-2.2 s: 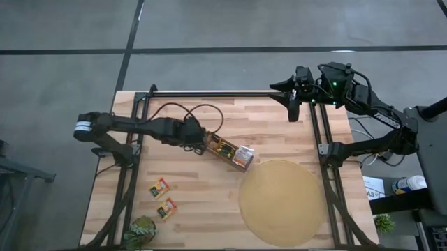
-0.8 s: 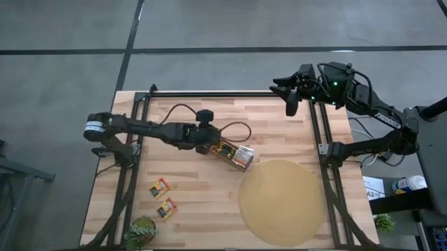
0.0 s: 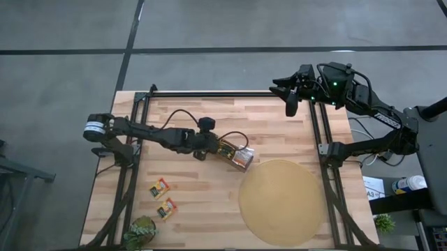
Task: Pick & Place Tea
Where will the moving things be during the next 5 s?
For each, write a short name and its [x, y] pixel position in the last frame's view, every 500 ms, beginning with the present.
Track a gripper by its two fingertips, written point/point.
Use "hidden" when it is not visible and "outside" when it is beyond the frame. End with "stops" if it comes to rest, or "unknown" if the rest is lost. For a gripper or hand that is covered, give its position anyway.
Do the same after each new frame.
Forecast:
robot's left gripper: [214, 134]/[214, 134] [213, 135]/[213, 135] [213, 132]/[212, 136] [212, 125]/[211, 130] [191, 137]/[192, 142] [191, 147]/[192, 152] [195, 145]/[196, 147] [202, 144]/[202, 144] [206, 142]/[206, 142] [207, 140]/[207, 140] [214, 124]/[214, 124]
robot's right gripper: [269, 88]/[272, 82] [269, 88]/[272, 82] [269, 88]/[272, 82] [269, 88]/[272, 82] [269, 88]/[272, 82] [269, 88]/[272, 83] [252, 106]/[254, 102] [245, 110]/[245, 108] [252, 105]/[252, 105] stops

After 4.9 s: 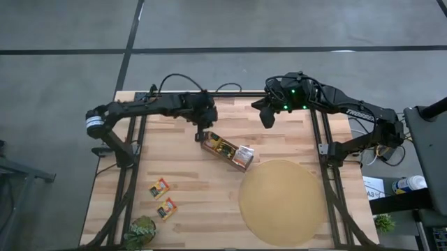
robot's left gripper: [212, 126]/[212, 126] [217, 125]/[217, 125] [216, 122]/[216, 122] [209, 131]/[209, 131] [209, 144]/[209, 144] stops
robot's right gripper: [251, 105]/[251, 105] [251, 106]/[251, 106] [252, 106]/[252, 106] [244, 115]/[244, 115] [237, 116]/[237, 116] [237, 113]/[237, 113] [230, 121]/[230, 121] [224, 130]/[224, 130] [223, 129]/[223, 129] [219, 136]/[219, 136] [215, 139]/[215, 139]

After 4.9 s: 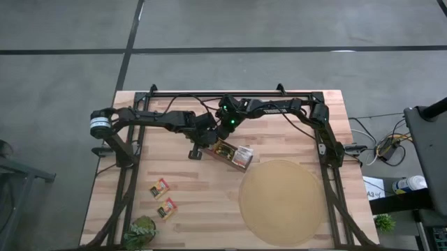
robot's right gripper: [215, 137]/[215, 137] [214, 141]/[214, 141] [212, 143]/[212, 143] [211, 148]/[211, 148] [211, 140]/[211, 140] [215, 135]/[215, 135] [217, 136]/[217, 136] [218, 136]/[218, 136] [217, 140]/[217, 140] [214, 140]/[214, 140] [213, 143]/[213, 143]

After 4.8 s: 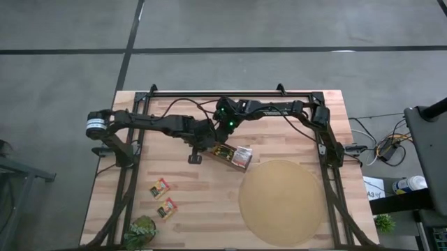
robot's left gripper: [206, 148]/[206, 148] [200, 146]/[200, 146] [196, 144]/[196, 144] [191, 149]/[191, 149] [187, 149]/[187, 149] [186, 147]/[186, 147] stops
robot's right gripper: [213, 141]/[213, 141] [211, 144]/[211, 144] [208, 144]/[208, 144] [209, 133]/[209, 133] [215, 132]/[215, 132] [213, 141]/[213, 141] [210, 148]/[210, 148] [205, 149]/[205, 149] [205, 147]/[206, 147] [211, 141]/[211, 141] [208, 139]/[209, 139]

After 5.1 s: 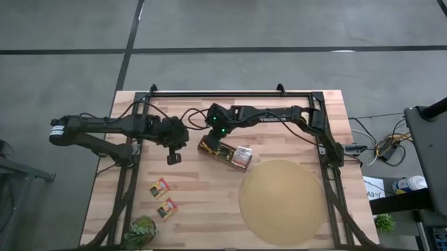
robot's left gripper: [186, 145]/[186, 145] [186, 145]/[186, 145] [186, 145]/[186, 145] [186, 144]/[186, 144] [184, 140]/[184, 140] [176, 131]/[176, 131] [174, 130]/[174, 130] [173, 130]/[173, 130] [173, 129]/[173, 129] [173, 129]/[173, 129] [174, 136]/[174, 136]
robot's right gripper: [208, 139]/[208, 139] [208, 137]/[208, 137] [208, 137]/[208, 137] [209, 137]/[209, 137] [202, 137]/[202, 137] [199, 127]/[199, 127] [199, 133]/[199, 133] [207, 136]/[207, 136] [209, 143]/[209, 143] [207, 146]/[207, 146] [204, 137]/[204, 137]

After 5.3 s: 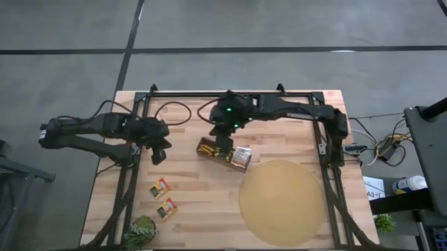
yellow and red tea packet: [159, 188] [159, 188] [159, 188] [159, 188] hidden hidden hidden hidden [221, 105] [229, 101] [235, 96]
robot's left gripper: [171, 145]/[171, 145] [162, 156]/[164, 165] [159, 174]/[160, 185] [161, 175]/[158, 186] [163, 177]/[162, 188] [160, 187]/[160, 187] [177, 181]/[177, 182] [200, 146]/[201, 146] [209, 103]/[209, 103] [226, 95]/[226, 95] [230, 91]/[231, 92]
robot's right gripper: [210, 136]/[210, 136] [223, 130]/[223, 130] [226, 141]/[226, 141] [224, 140]/[224, 140] [224, 141]/[224, 140] [224, 141]/[224, 141] [227, 135]/[227, 135] [233, 126]/[234, 125] [234, 117]/[240, 109] [231, 117]/[239, 106] [233, 112]/[240, 104]

